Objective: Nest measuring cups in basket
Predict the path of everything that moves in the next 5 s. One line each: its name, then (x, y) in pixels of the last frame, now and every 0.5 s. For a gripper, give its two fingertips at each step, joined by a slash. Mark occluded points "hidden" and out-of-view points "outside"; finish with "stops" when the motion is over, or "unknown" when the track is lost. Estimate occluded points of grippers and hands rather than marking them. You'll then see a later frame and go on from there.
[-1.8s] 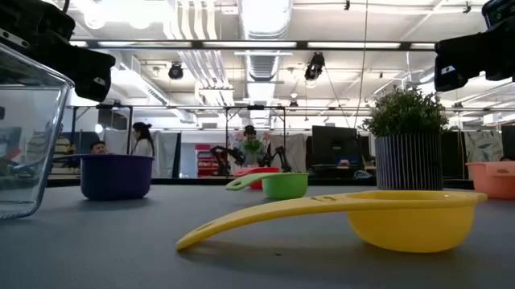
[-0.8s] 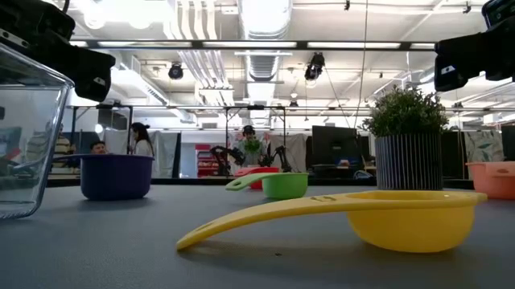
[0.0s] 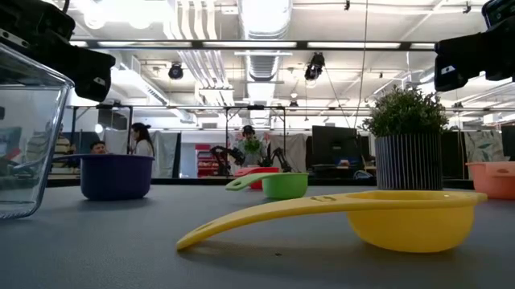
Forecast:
robot's left gripper: (113, 63)/(113, 63) (113, 63)/(113, 63) (113, 63)/(113, 63) (113, 53)/(113, 53) (120, 25)/(120, 25) (157, 20)/(154, 16) (231, 36)/(224, 25) (308, 51)/(306, 43) (383, 70)/(388, 63) (439, 105)/(455, 96) (465, 143)/(489, 132)

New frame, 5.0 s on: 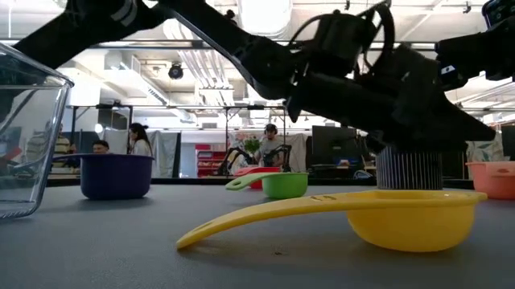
orange measuring cup: (493, 180) (493, 180) (494, 180) (496, 175) (496, 164) (489, 163) (449, 157) (356, 132) (263, 106) (199, 100) (155, 105)
purple measuring cup: (112, 176) (112, 176) (112, 176) (112, 176) (112, 176) (112, 176) (112, 176) (112, 176) (112, 176) (106, 175) (96, 174)
robot's left gripper: (465, 143)/(489, 132) (499, 171)/outside (511, 174)/outside outside (482, 168)/(482, 168) (463, 170)/(463, 170) (450, 173)/(450, 173) (350, 125)/(350, 125) (226, 95)/(226, 95) (138, 99)/(138, 99) (69, 110)/(69, 110)

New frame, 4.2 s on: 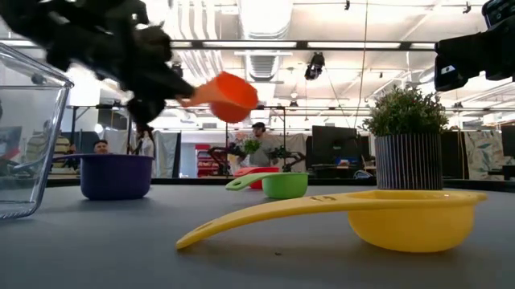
orange measuring cup: (226, 96) (182, 102) (137, 107) (108, 109) (104, 106) (103, 114) (84, 140) (85, 140) (85, 147) (85, 160) (85, 169)
purple measuring cup: (112, 176) (102, 175) (91, 174) (86, 174) stops
robot's left gripper: (190, 95)/(190, 95) (109, 98)/(109, 98) (72, 84)/(72, 84) (55, 77)/(55, 77) (45, 74)/(45, 74) (48, 96)/(48, 96) (24, 116)/(24, 116) (30, 118)/(31, 114) (37, 96)/(38, 77) (75, 109)/(73, 100) (89, 133)/(87, 128)

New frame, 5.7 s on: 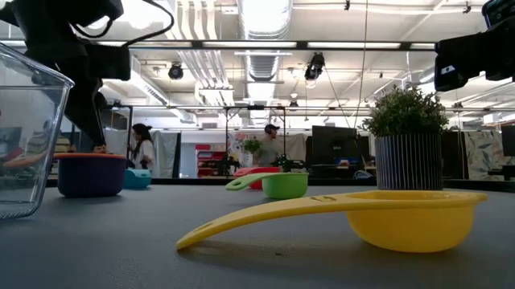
orange measuring cup: (85, 169) (85, 169) (86, 169) (138, 144) (170, 149) (181, 164) (182, 170) stops
purple measuring cup: (87, 175) (87, 175) (89, 175) (142, 151) (173, 156) (184, 170) (184, 175) stops
robot's left gripper: (101, 146)/(98, 142) (107, 157)/(101, 154) (110, 166)/(108, 167) (145, 137)/(144, 137) (174, 150)/(174, 150) (184, 156)/(183, 156) (189, 140)/(184, 140) (221, 108)/(218, 107) (244, 102)/(244, 101) (258, 141)/(265, 140) (263, 154)/(270, 156)

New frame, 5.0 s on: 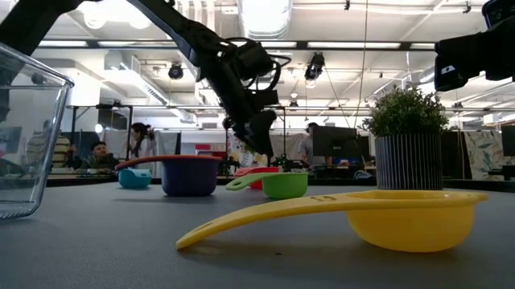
red measuring cup: (260, 177) (260, 177) (260, 177) (260, 177) (260, 176) (259, 176) (251, 168) (242, 157) (211, 139) (176, 136) (175, 137)
robot's left gripper: (263, 154)/(270, 156) (261, 161)/(269, 163) (261, 163)/(265, 165) (262, 166)/(262, 166) (261, 165)/(265, 166) (258, 168)/(263, 171) (257, 171)/(259, 173) (249, 161)/(249, 161) (210, 113)/(210, 113) (170, 131)/(170, 131) (173, 127)/(173, 127)

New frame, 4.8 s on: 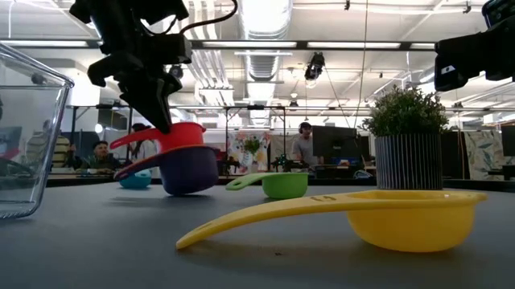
orange measuring cup: (179, 165) (187, 170) stops
red measuring cup: (171, 141) (179, 132) (183, 138) (186, 156) (187, 166) stops
robot's left gripper: (169, 132)/(169, 132) (172, 121)/(172, 121) (176, 129)/(176, 129) (178, 140)/(174, 140) (196, 89)/(187, 87) (179, 49)/(173, 40) (174, 58)/(168, 49) (176, 56)/(170, 47) (178, 62)/(172, 54) (181, 58)/(173, 49) (181, 58)/(173, 49)
robot's right gripper: (440, 63)/(440, 63) (440, 64)/(440, 64) (440, 64)/(440, 64) (432, 42)/(432, 42) (416, 26)/(416, 26) (379, 22)/(379, 22) (400, 91)/(400, 91) outside outside outside outside

